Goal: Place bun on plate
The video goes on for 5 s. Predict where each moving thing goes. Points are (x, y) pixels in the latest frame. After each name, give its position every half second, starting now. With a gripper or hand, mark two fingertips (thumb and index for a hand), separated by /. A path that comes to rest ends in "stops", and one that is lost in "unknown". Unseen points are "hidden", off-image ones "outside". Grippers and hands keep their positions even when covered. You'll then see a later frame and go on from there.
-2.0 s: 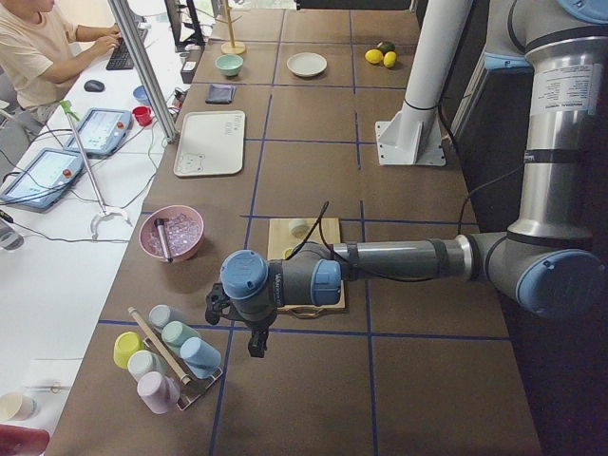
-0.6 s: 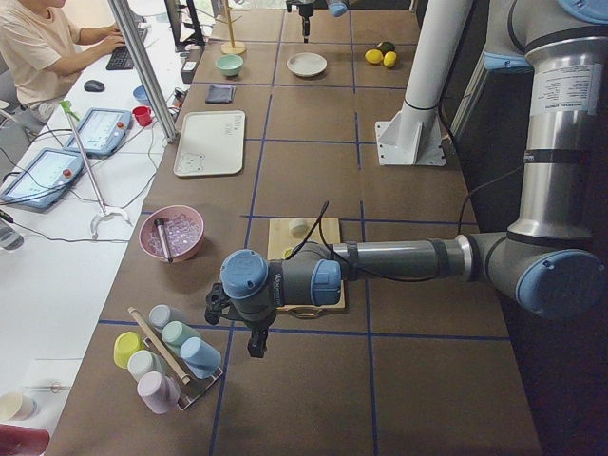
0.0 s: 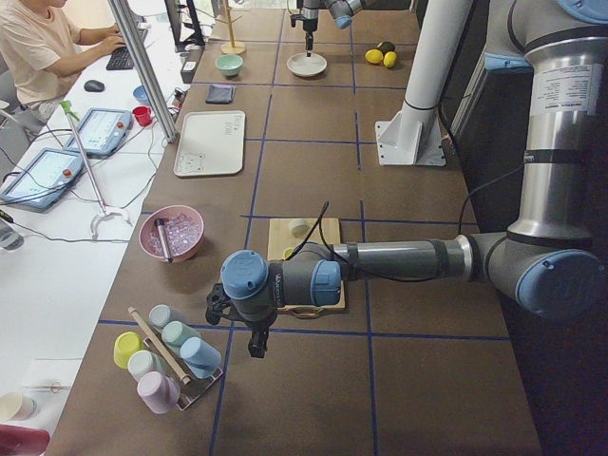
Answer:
round cream plate: (307, 65) (302, 69) (296, 73) (291, 87) (290, 112) (298, 132) (299, 135) stops
human hand on the left: (119, 40)/(125, 42) (119, 40)/(125, 42) (120, 40)/(125, 42) (120, 40)/(125, 41) (119, 39)/(125, 41) (119, 38)/(125, 40) (119, 38)/(125, 40) (119, 37)/(125, 39) (119, 38)/(124, 40) (106, 53)/(112, 54) (93, 68)/(99, 69)
robot's left gripper: (263, 349)/(270, 313) (264, 348)/(270, 313) (264, 348)/(271, 312) (264, 348)/(271, 312) (263, 347)/(270, 312) (263, 347)/(271, 312) (263, 346)/(270, 311) (254, 342)/(265, 308) (251, 339)/(263, 305) (249, 330)/(258, 297) (243, 306)/(253, 275)
robot's right gripper: (310, 59)/(309, 52) (311, 60)/(311, 58) (303, 62)/(302, 62) (287, 76)/(287, 75) (291, 105)/(291, 104) (299, 121)/(300, 120) (301, 123)/(302, 120) (283, 97)/(284, 87) (268, 52)/(266, 42) (277, 19)/(273, 10) (303, 8)/outside

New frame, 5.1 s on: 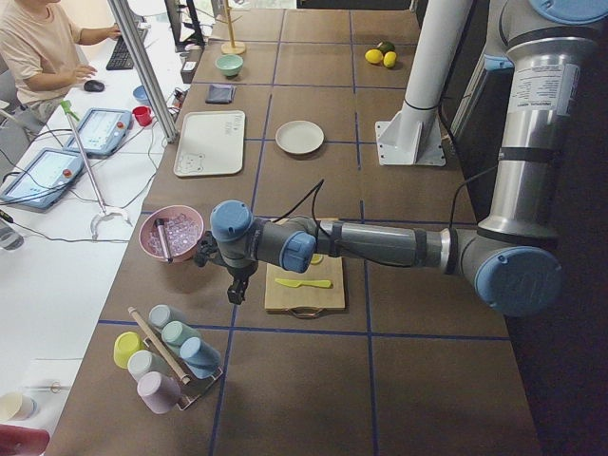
small white bun: hidden (298, 227) (298, 227) (298, 227) (298, 208) (299, 177) (299, 146) (300, 132) stops
human hand on the left: (90, 71)/(97, 71) (96, 81)/(104, 83) stops
robot's left gripper: (243, 298)/(254, 268) (266, 250)/(272, 226) (292, 235)/(292, 213) (298, 236)/(297, 220) (298, 225)/(298, 219) (289, 185)/(289, 180) (296, 145)/(296, 140) (300, 138)/(300, 133) (299, 143)/(299, 132) (291, 146)/(293, 132) (276, 178)/(284, 161)

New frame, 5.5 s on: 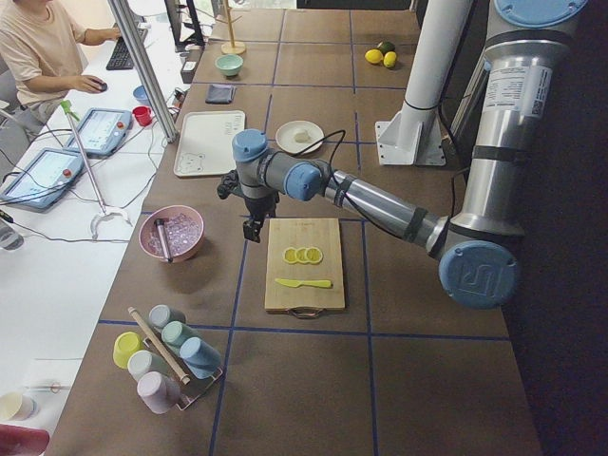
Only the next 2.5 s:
robot's left gripper: (258, 241)/(272, 219) (265, 320)/(275, 289) (270, 349)/(277, 314) stops

